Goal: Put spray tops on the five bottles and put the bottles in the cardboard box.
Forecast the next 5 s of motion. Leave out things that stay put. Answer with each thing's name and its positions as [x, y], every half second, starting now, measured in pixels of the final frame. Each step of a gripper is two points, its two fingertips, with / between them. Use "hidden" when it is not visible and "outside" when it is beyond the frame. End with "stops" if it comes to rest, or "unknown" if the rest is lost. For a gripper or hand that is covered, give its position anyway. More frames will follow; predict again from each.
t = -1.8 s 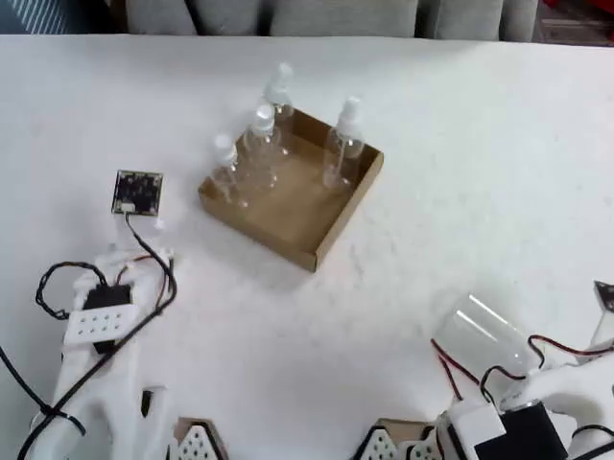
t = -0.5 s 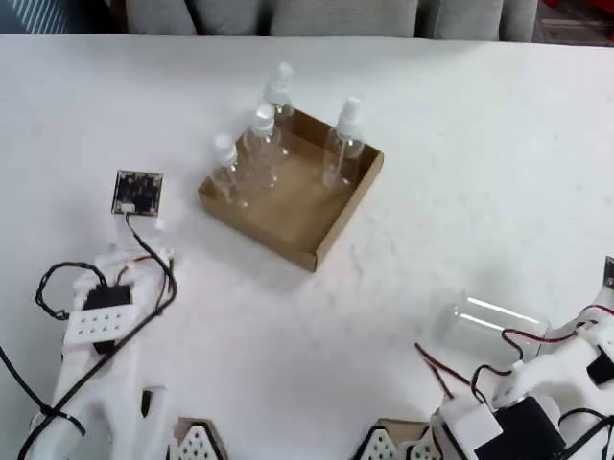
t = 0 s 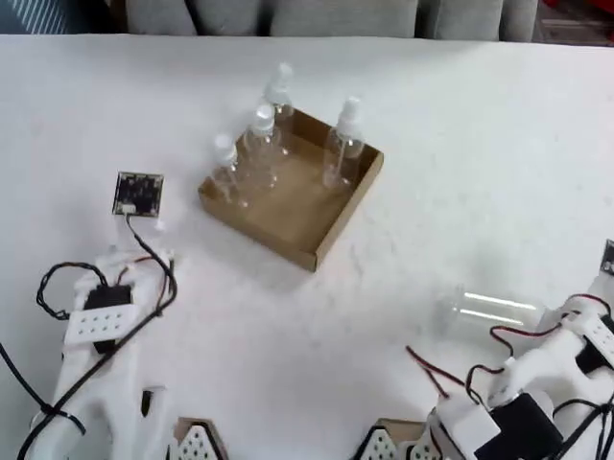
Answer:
clear plastic bottle: [505, 318] [499, 298] [493, 278] [485, 272] [485, 273] [492, 272] [490, 272] [487, 273] stops
right gripper: [531, 340]/[545, 353] [522, 305]/[537, 316] [514, 269]/[529, 279] [496, 235]/[514, 240] [504, 250]/[524, 256] [505, 265]/[539, 288] [500, 263]/[540, 293] [494, 256]/[537, 292] [488, 250]/[534, 292] [486, 250]/[529, 294] [486, 252]/[526, 298]

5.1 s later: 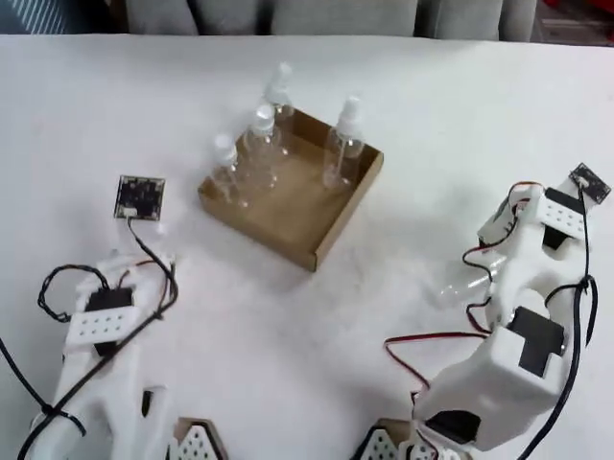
clear plastic bottle: [485, 273] [475, 266] [485, 270] [500, 279] [506, 273] [512, 267] [512, 258] [510, 248] hidden hidden hidden
right gripper: [486, 252]/[526, 299] [438, 245]/[501, 228] [449, 247]/[506, 228] [457, 253]/[516, 244] [469, 259]/[525, 250] [482, 265]/[534, 256] [483, 261]/[533, 252] [481, 254]/[529, 247] [477, 251]/[528, 247] [473, 250]/[528, 252] [463, 254]/[519, 260]

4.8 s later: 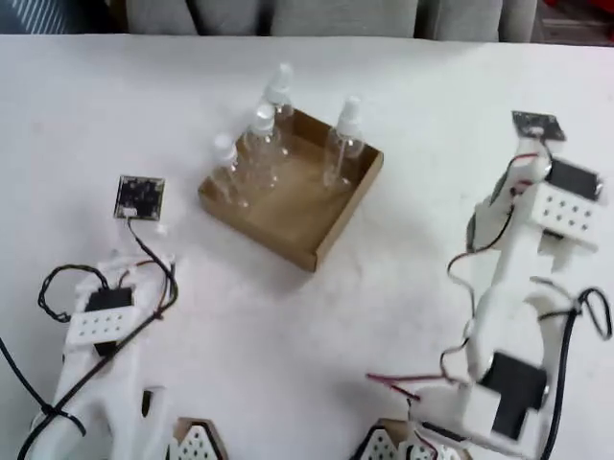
clear plastic bottle: hidden hidden [448, 298] [448, 298] [445, 296] [442, 294] [411, 236] [349, 213] [308, 239] [304, 246] [307, 246]
white spray top: hidden hidden hidden hidden hidden hidden [125, 140] [98, 108] [150, 62] [238, 44] [271, 73]
left gripper: [141, 283]/[162, 283] [143, 278]/[175, 284] [144, 273]/[188, 286] [145, 267]/[194, 281] [145, 255]/[184, 266] [146, 243]/[174, 250] [125, 181]/[156, 180] [78, 104]/[124, 97] [126, 57]/[186, 54] [217, 38]/[271, 39] [254, 65]/[301, 68]
right gripper: [470, 249]/[529, 255] [453, 261]/[506, 268] [437, 273]/[483, 280] [429, 277]/[474, 285] [428, 273]/[472, 281] [426, 270]/[471, 277] [381, 219]/[434, 215] [313, 206]/[367, 186] [275, 233]/[320, 206] [271, 240]/[314, 212] [273, 240]/[316, 212]

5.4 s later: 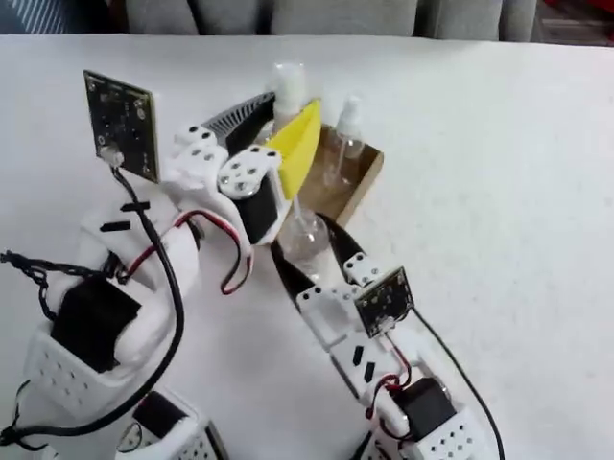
clear plastic bottle: [307, 247] [307, 247] [308, 247] [313, 243] [325, 234] [332, 218] [334, 194] [293, 225] [285, 240] [309, 217] [333, 184]
white spray top: [290, 103] [296, 128] [304, 168] [316, 191] [333, 190] [346, 173] [353, 134] [296, 160] [333, 247] [347, 222] [355, 178]
left gripper: [275, 93]/[319, 99] [282, 120]/[322, 128] [291, 164]/[328, 173] [289, 202]/[328, 217] [271, 230]/[322, 258] [275, 256]/[318, 282] [313, 277]/[318, 282] [296, 271]/[305, 278] [288, 264]/[298, 271] [301, 267]/[308, 274] [230, 265]/[240, 263]
right gripper: [273, 241]/[316, 213] [274, 241]/[316, 213] [274, 241]/[317, 213] [280, 236]/[325, 211] [295, 224]/[342, 203] [304, 204]/[356, 187] [305, 170]/[365, 158] [261, 213]/[312, 193] [265, 240]/[305, 214] [289, 213]/[331, 191] [309, 177]/[350, 167]

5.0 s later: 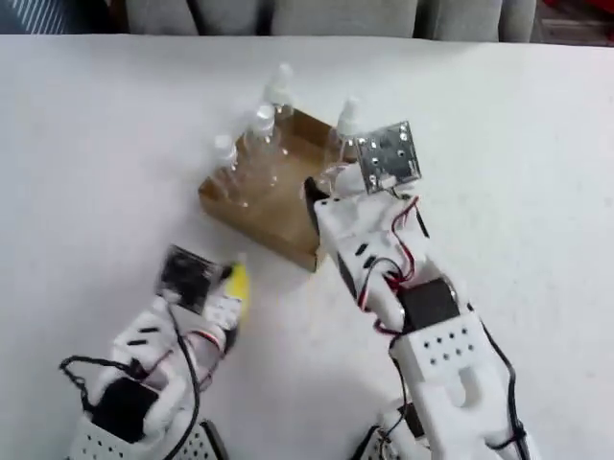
white spray top: [355, 178] [345, 165] hidden hidden hidden hidden hidden hidden hidden hidden hidden
left gripper: [230, 265]/[240, 263] [155, 260]/[163, 258] [155, 254]/[162, 251] stops
right gripper: [309, 177]/[350, 167] [298, 171]/[342, 158] [294, 177]/[339, 163] [300, 192]/[342, 176] [303, 198]/[344, 182] [303, 198]/[344, 182] [303, 198]/[346, 182] [297, 201]/[354, 180] [299, 195]/[357, 176] [300, 188]/[361, 171] [313, 197]/[370, 182]

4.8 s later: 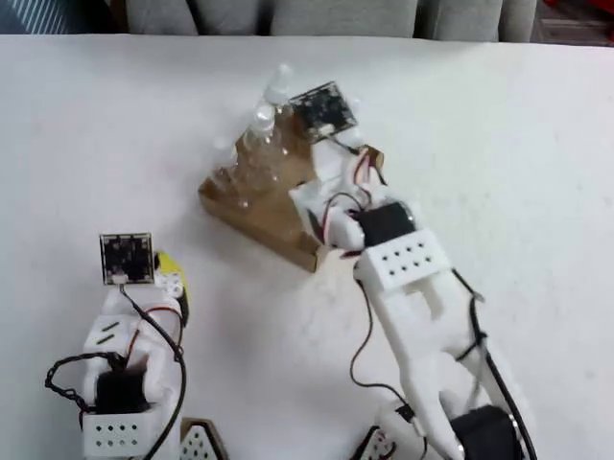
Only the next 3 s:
left gripper: [155, 254]/[162, 251] [155, 254]/[162, 251] [155, 254]/[162, 251] [157, 256]/[164, 254] [159, 262]/[168, 260] [161, 269]/[170, 267] [163, 275]/[172, 273]
right gripper: [300, 184]/[363, 169] [333, 216]/[381, 201] [355, 243]/[386, 232] [369, 263]/[387, 259] [382, 278]/[395, 276] [384, 296]/[394, 294] [390, 317]/[398, 315]

